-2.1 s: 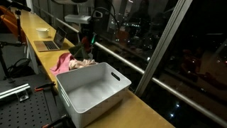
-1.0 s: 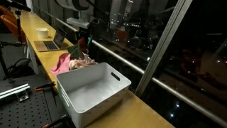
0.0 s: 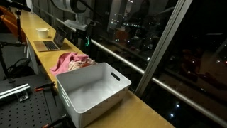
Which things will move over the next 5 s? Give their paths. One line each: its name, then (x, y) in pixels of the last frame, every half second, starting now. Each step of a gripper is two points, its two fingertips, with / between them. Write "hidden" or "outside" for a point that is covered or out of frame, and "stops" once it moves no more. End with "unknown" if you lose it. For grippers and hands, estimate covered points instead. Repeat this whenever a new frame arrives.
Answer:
pink cloth: (67, 63) (67, 63) (67, 63) (67, 63) (67, 64) (67, 64) (68, 63) (68, 63) (72, 58) (80, 48) (87, 38)
peach printed shirt: (82, 65) (82, 65) (82, 65) (82, 66) (83, 67) (83, 67) (83, 65) (83, 59) (88, 48) (98, 34) (108, 20)
gripper: (86, 48)/(76, 45) (85, 50)/(75, 48) (86, 55)/(76, 54) (87, 65)/(77, 63) (87, 68)/(79, 67) (86, 68)/(84, 68) (86, 65)/(85, 64) (84, 53)/(82, 52) (86, 38)/(84, 37) (94, 12)/(92, 11) outside

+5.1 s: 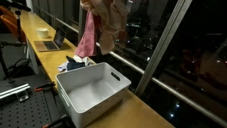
pink cloth: (88, 36) (87, 55) (85, 75) (84, 87) stops
peach printed shirt: (109, 18) (103, 46) (97, 74) (93, 92) stops
gripper: outside (108, 32)/(106, 31) (101, 49)/(99, 49) (101, 53)/(92, 49) (100, 51)/(86, 46) (91, 47)/(78, 44) (88, 51)/(76, 51) (87, 53)/(76, 53) (86, 55)/(76, 54) (85, 63)/(75, 62) (84, 67)/(75, 66)

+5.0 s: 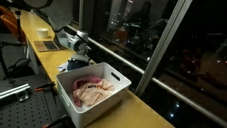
navy garment: (77, 65) (77, 65) (77, 65) (78, 63) (81, 58) (87, 52) (91, 47) (91, 48) (97, 47) (103, 45) (106, 47)
light grey garment: (83, 62) (84, 62) (84, 62) (86, 58) (91, 47) (98, 31) (105, 17) (111, 10) (119, 7) (128, 4) (133, 3)
gripper: (84, 67)/(75, 66) (84, 68)/(78, 66) (82, 66)/(81, 66) (84, 59)/(82, 58) (90, 45)/(88, 45) (98, 24)/(96, 24) (106, 3)/(104, 3) outside outside outside outside

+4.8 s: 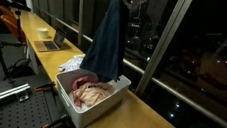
navy garment: (107, 44) (104, 51) (101, 58) (97, 70) (92, 80) (84, 84) stops
light grey garment: (135, 2) (131, 4) (125, 8) (111, 28) (100, 53) (96, 91) stops
gripper: outside outside outside (113, 14)/(111, 14) (102, 38)/(97, 37) (100, 46)/(86, 43) (89, 43)/(75, 41) (90, 44)/(78, 43) (91, 53)/(80, 53) (90, 64)/(79, 63) (91, 69)/(80, 70)

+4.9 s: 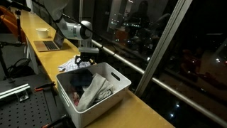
green and orange sock: hidden hidden hidden hidden (91, 57) (91, 57) (91, 69) (92, 84) (92, 99) (92, 101) (92, 101)
gripper: (91, 69)/(80, 69) (91, 72)/(81, 73) (89, 76)/(83, 76) (91, 68)/(90, 68) (97, 49)/(96, 49) (100, 44)/(99, 45) (100, 54)/(93, 56) (102, 48)/(88, 51) (98, 41)/(86, 42) (98, 46)/(88, 46) (95, 57)/(86, 57)

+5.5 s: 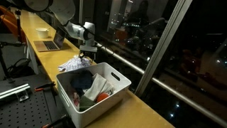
pale checked shirt: (74, 65) (74, 65) (74, 65) (74, 65) (77, 65) (85, 63) (93, 61) (104, 53) (111, 45) (112, 40) (111, 33)
gripper: (92, 63)/(82, 62) (90, 63)/(81, 62) (90, 64)/(80, 63) (88, 69)/(78, 68) (86, 69)/(81, 68) (87, 67)/(86, 67) (98, 57)/(98, 57) (110, 39)/(109, 39) (121, 16)/(120, 16) (125, 4)/(123, 5) outside

